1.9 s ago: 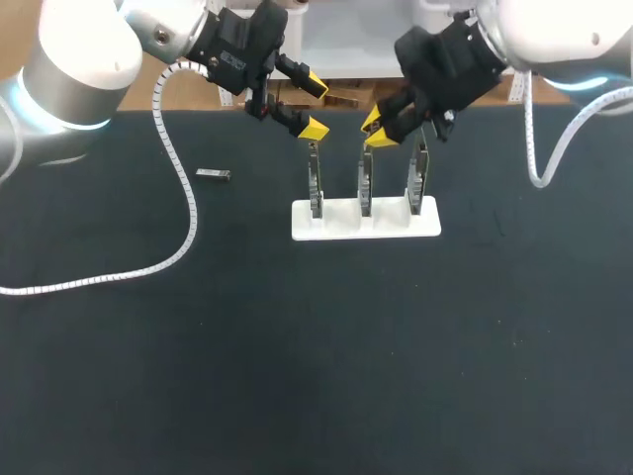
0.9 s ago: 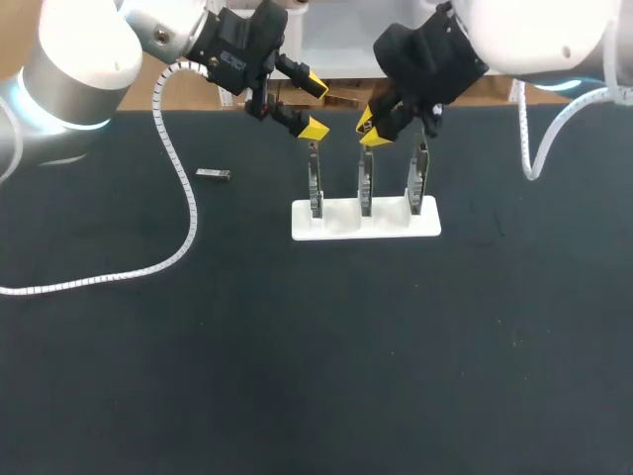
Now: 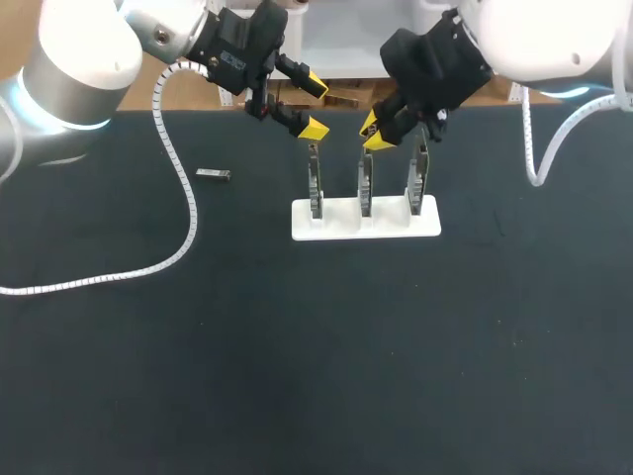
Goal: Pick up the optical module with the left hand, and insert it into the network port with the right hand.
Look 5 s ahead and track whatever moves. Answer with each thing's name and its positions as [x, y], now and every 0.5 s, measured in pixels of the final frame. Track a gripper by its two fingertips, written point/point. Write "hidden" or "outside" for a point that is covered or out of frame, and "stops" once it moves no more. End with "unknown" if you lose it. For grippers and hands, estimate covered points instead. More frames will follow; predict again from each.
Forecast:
silver optical module: [368, 142] [368, 139] [367, 138] [367, 137] [365, 130] stops
robot's right gripper: [369, 144]/[367, 136] [369, 141]/[367, 133] [368, 138]/[365, 130] [369, 141]/[367, 134] [368, 142]/[358, 112] [376, 135]/[365, 83] [390, 128]/[383, 82] [381, 104]/[380, 98] [370, 101]/[369, 101] [364, 111]/[364, 111] [362, 109]/[361, 109]

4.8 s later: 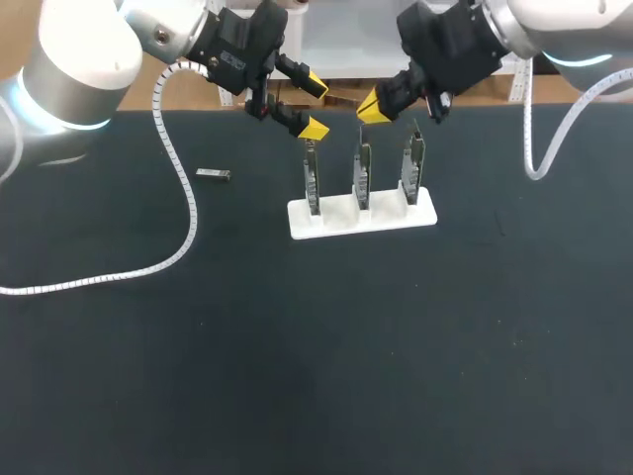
silver optical module: [364, 132] [364, 132] [364, 132] [364, 132] [364, 133] [364, 138] [364, 143] stops
robot's right gripper: [363, 115]/[363, 115] [363, 108]/[363, 108] [361, 110]/[361, 110] [361, 104]/[361, 104] [361, 112]/[361, 112] [362, 120]/[362, 120] [362, 127]/[362, 127] [361, 129]/[361, 129] [362, 131]/[362, 130] [360, 125]/[360, 125] [364, 122]/[360, 108]

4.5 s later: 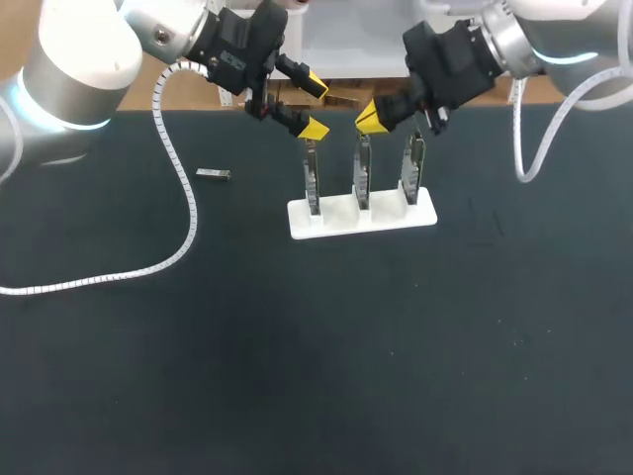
robot's left gripper: [323, 94]/[324, 132] [323, 94]/[324, 132] [323, 94]/[324, 132] [323, 94]/[324, 132] [323, 94]/[324, 132] [323, 94]/[324, 132] [323, 94]/[324, 132] [323, 94]/[324, 132] [329, 85]/[328, 125] [290, 69]/[289, 111] [242, 85]/[240, 123]
robot's right gripper: [360, 125]/[360, 125] [364, 122]/[360, 108] [369, 138]/[358, 91] [373, 138]/[361, 90] [412, 143]/[400, 94] [453, 158]/[435, 108] [465, 142]/[444, 94] [466, 148]/[445, 101] stops

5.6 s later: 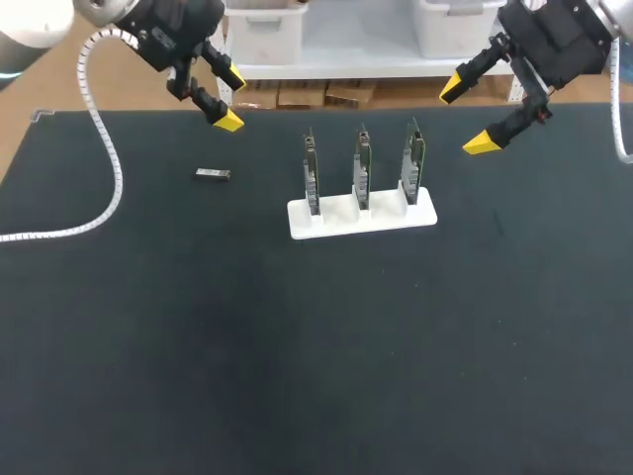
robot's left gripper: [240, 88]/[238, 124] [236, 94]/[228, 134] [205, 120]/[196, 157] [200, 149]/[190, 185] [207, 145]/[197, 180] [210, 139]/[196, 176] [197, 151]/[187, 188] [201, 149]/[191, 186] [204, 147]/[195, 183] stops

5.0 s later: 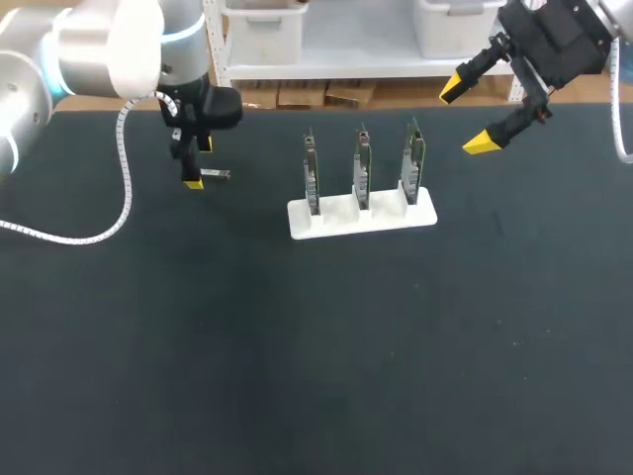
silver optical module: [213, 174] [213, 174] [214, 173] [216, 171] [219, 162] [223, 131] [220, 109] [218, 115] [225, 114] [238, 95] [251, 77]
robot's left gripper: [207, 151]/[198, 185] [203, 157]/[195, 190] [207, 156]/[199, 187] [203, 168]/[202, 175] [209, 168]/[208, 172] [213, 129]/[212, 134] [209, 115]/[207, 119] [207, 120]/[205, 125] [222, 133]/[221, 138] [224, 99]/[223, 105] [243, 81]/[241, 89]

